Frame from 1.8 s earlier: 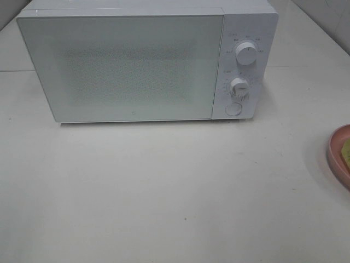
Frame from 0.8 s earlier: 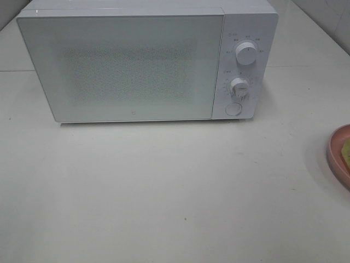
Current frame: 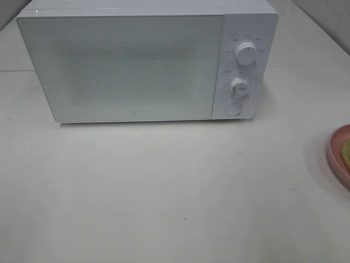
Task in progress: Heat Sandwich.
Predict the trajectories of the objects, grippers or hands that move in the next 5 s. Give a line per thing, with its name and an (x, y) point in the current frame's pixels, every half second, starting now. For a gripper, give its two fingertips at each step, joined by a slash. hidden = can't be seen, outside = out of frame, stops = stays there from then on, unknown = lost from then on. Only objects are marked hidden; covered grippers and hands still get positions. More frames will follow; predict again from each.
black robot gripper: outside outside outside (323, 57)/(329, 51) (319, 81)/(325, 75) (294, 99)/(299, 93) (268, 117)/(273, 112) (253, 124)/(258, 119) (266, 137)/(265, 109) (273, 138)/(272, 113) (272, 128)/(273, 124)

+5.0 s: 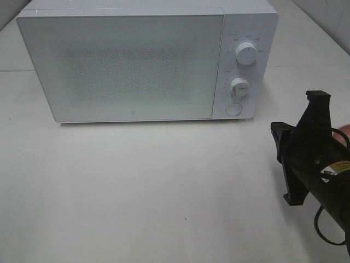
white microwave door: (126, 67) (126, 67) (126, 67) (126, 67) (126, 67) (126, 67) (126, 67) (126, 67) (120, 86) (95, 113) (75, 126)
black robot gripper: (272, 128)/(273, 124) (270, 136)/(271, 132) (253, 128)/(254, 124) (239, 119)/(240, 115) (235, 113)/(236, 109) (233, 112)/(234, 108) (233, 110)/(234, 106) (232, 110)/(233, 106) stops

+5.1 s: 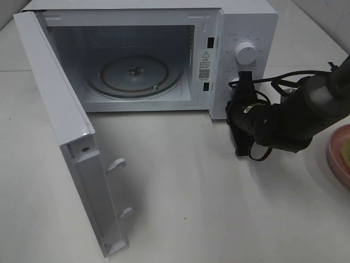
black robot gripper: (229, 110)/(230, 106) (226, 112)/(227, 108) (227, 128)/(230, 124) (229, 144)/(232, 138) (271, 162)/(274, 157) (299, 171)/(309, 164) (313, 170)/(345, 154) (323, 173)/(349, 155) (313, 186)/(348, 164) (322, 187)/(345, 168) (332, 183)/(343, 171)

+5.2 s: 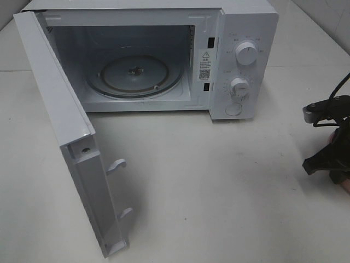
pink plate with sandwich: (347, 158) (348, 158) (348, 156) (348, 153) (348, 151) (342, 149) (317, 157) (284, 160) (255, 152) (231, 151) (223, 152)
black robot gripper: (335, 181)/(343, 172) (343, 184)/(348, 174) (344, 183)/(349, 172) (345, 182)/(349, 171) (346, 181)/(349, 169) (338, 175)/(342, 161) (325, 169)/(329, 148) (302, 156)/(305, 133) (275, 150)/(275, 129) (254, 148)/(253, 128) (249, 146)/(247, 127)

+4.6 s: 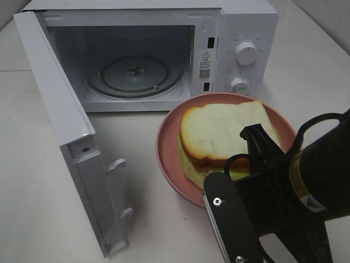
pink plate with sandwich: (226, 151) (223, 152) (216, 150) (197, 140) (175, 126) (158, 114) (141, 102) (134, 92) (130, 86) (128, 80) (135, 74)
black robot gripper: (249, 148)/(248, 129) (249, 145)/(247, 126) (246, 140)/(242, 121) (227, 126)/(224, 108) (201, 110)/(198, 93) (179, 96)/(176, 80) (156, 82)/(154, 67) (147, 76)/(145, 62) (141, 75)/(138, 60) (137, 72)/(136, 58) (143, 70)/(141, 56)

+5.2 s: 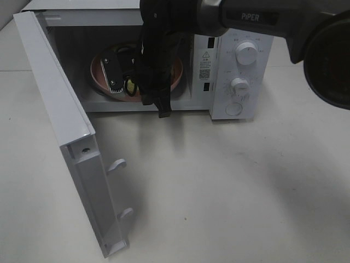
black robot gripper: (145, 70)/(143, 56) (145, 76)/(144, 63) (145, 89)/(144, 58) (147, 96)/(146, 55) (156, 103)/(157, 45) (172, 114)/(176, 41) (189, 122)/(198, 52) (211, 135)/(224, 66) (248, 148)/(273, 94) (291, 150)/(324, 105) outside

